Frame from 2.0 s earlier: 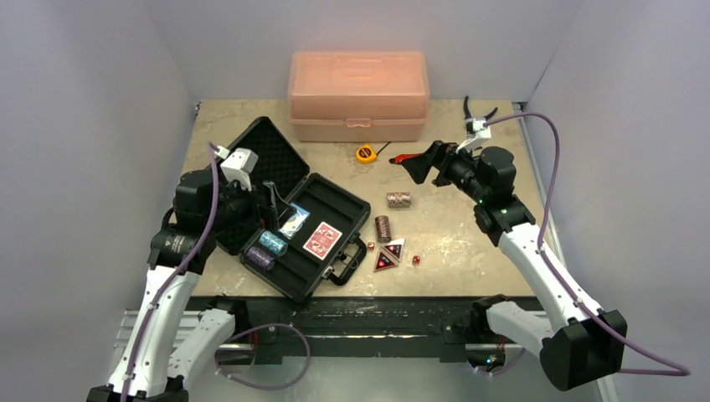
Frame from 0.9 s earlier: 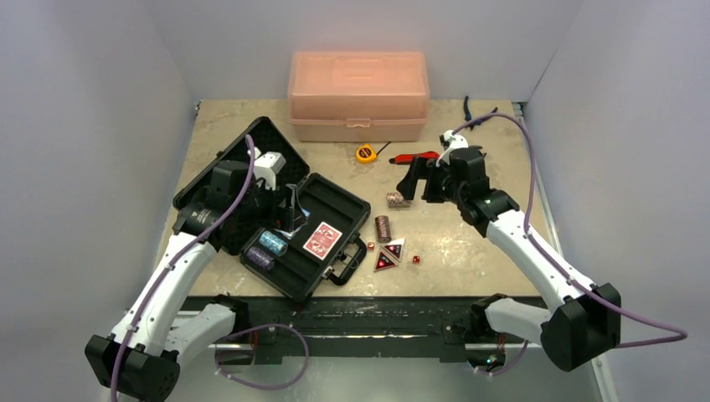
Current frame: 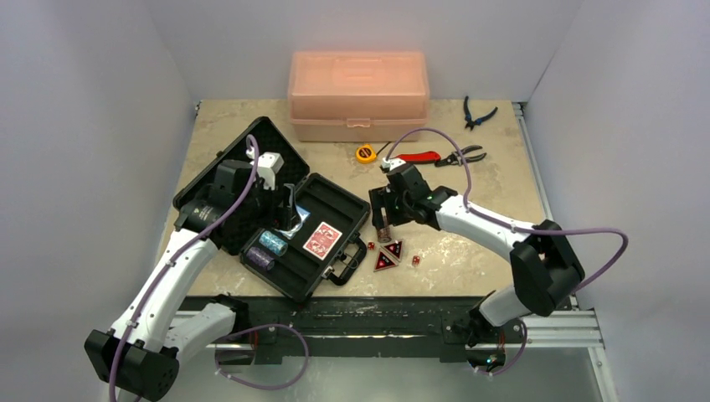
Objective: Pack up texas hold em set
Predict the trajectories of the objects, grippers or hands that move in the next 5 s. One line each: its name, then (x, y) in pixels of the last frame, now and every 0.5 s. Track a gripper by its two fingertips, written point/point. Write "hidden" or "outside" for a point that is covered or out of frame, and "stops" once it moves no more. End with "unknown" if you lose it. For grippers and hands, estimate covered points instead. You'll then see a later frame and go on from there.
dark red-brown chip stack: (383, 229) (383, 229) (383, 229) (386, 229) (387, 225) (381, 212) (375, 198) (365, 183) (348, 185) (330, 187) (315, 189)
robot's left gripper: (274, 215)/(300, 219) (271, 215)/(297, 220) (270, 215)/(296, 219) (270, 215)/(296, 219) (269, 215)/(295, 219) (269, 215)/(295, 219) (266, 214)/(292, 218) (258, 211)/(285, 215) (251, 210)/(279, 212) (244, 208)/(271, 208) (244, 208)/(269, 207)
robot's right gripper: (373, 222)/(395, 216) (374, 223)/(393, 218) (375, 228)/(390, 224) (377, 229)/(389, 225) (381, 224)/(393, 220) (381, 207)/(393, 203) (370, 194)/(381, 187) (350, 175)/(358, 163) (336, 171)/(342, 159) (323, 180)/(328, 169) (307, 193)/(312, 183)

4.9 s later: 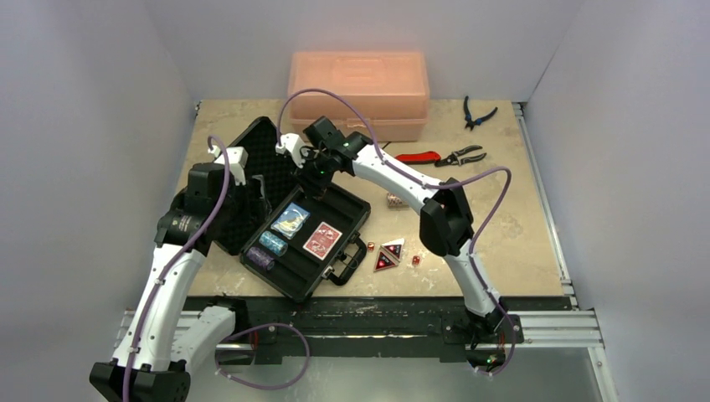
dark red-brown chip stack: (315, 189) (315, 190) (315, 191) (314, 192) (313, 193) (313, 200) (312, 203) stops
robot's right gripper: (307, 193)/(311, 182) (309, 196)/(314, 185) (307, 194)/(314, 185) (303, 194)/(311, 185) (301, 195)/(309, 187) (302, 203)/(310, 195) (304, 208)/(312, 199) (304, 213)/(312, 204) (303, 214)/(313, 204) (306, 220)/(326, 200) (303, 224)/(326, 203)

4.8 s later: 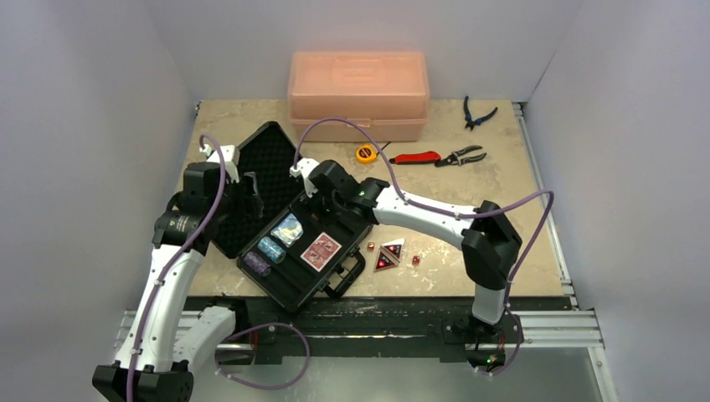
light brown chip stack: hidden hidden (398, 200) (399, 199) (399, 198) (399, 198) (399, 201) (399, 206) (400, 217) (402, 228) (402, 235)
robot's right gripper: (304, 228)/(326, 207) (303, 224)/(327, 203) (361, 186)/(393, 182) (380, 185)/(409, 185) (380, 193)/(410, 192) (381, 194)/(410, 193) (377, 196)/(407, 194) (375, 187)/(405, 183) (381, 207)/(410, 204) (385, 211)/(414, 210) (388, 223)/(411, 221)

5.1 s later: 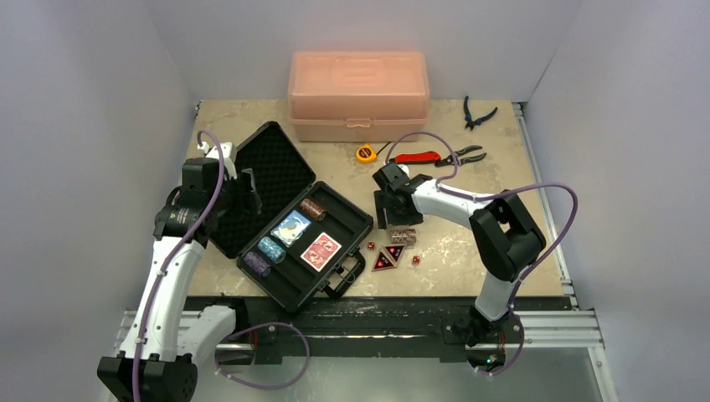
robot's right gripper: (384, 227)/(407, 224) (386, 233)/(411, 231) (381, 221)/(412, 220) (384, 217)/(415, 217) (388, 230)/(418, 234) (384, 235)/(414, 241) (383, 229)/(412, 232) (393, 237)/(413, 235) (396, 237)/(409, 234) (394, 230)/(406, 227) (385, 236)/(406, 230)

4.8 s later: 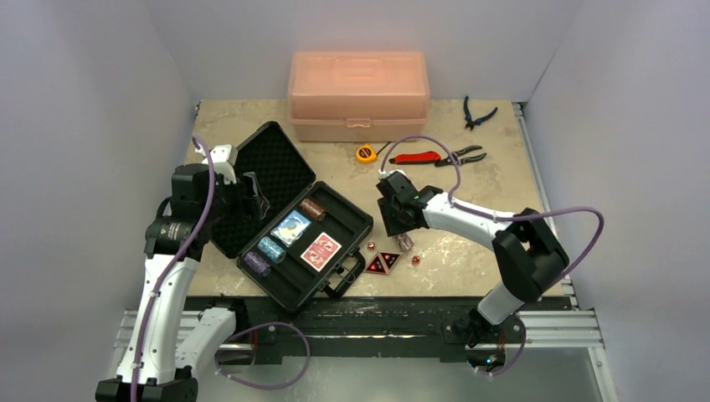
light brown chip stack: (403, 239) (403, 240) (403, 242) (390, 220) (386, 206) (375, 209) (347, 209) (337, 213) (335, 218) (333, 224) (332, 224)
robot's right gripper: (390, 231)/(402, 228) (387, 239)/(408, 233) (392, 241)/(404, 238) (380, 217)/(392, 213) (374, 200)/(387, 197) (368, 203)/(379, 198) (332, 204)/(342, 197) (327, 219)/(335, 211) (324, 224)/(333, 216) stops

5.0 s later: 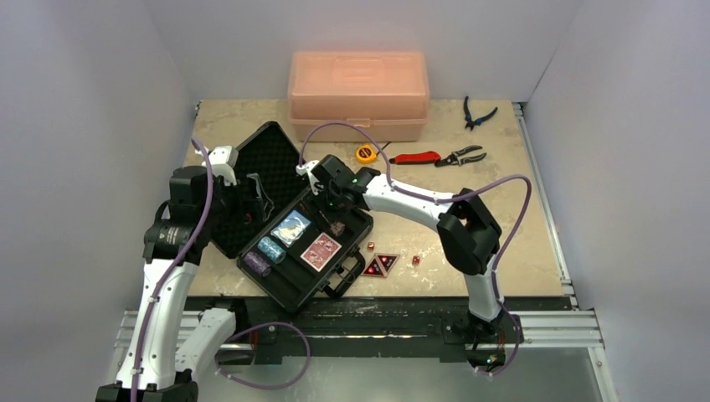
robot's left gripper: (241, 205)/(272, 204) (245, 204)/(274, 204) (272, 212)/(299, 217) (315, 221)/(343, 230) (358, 224)/(386, 234) (368, 228)/(394, 233) (371, 235)/(391, 239) (372, 240)/(383, 242) (369, 243)/(378, 244) stops
robot's right gripper: (319, 226)/(333, 214) (319, 206)/(333, 196) (346, 197)/(365, 190) (396, 160)/(430, 163) (414, 157)/(449, 165) stops

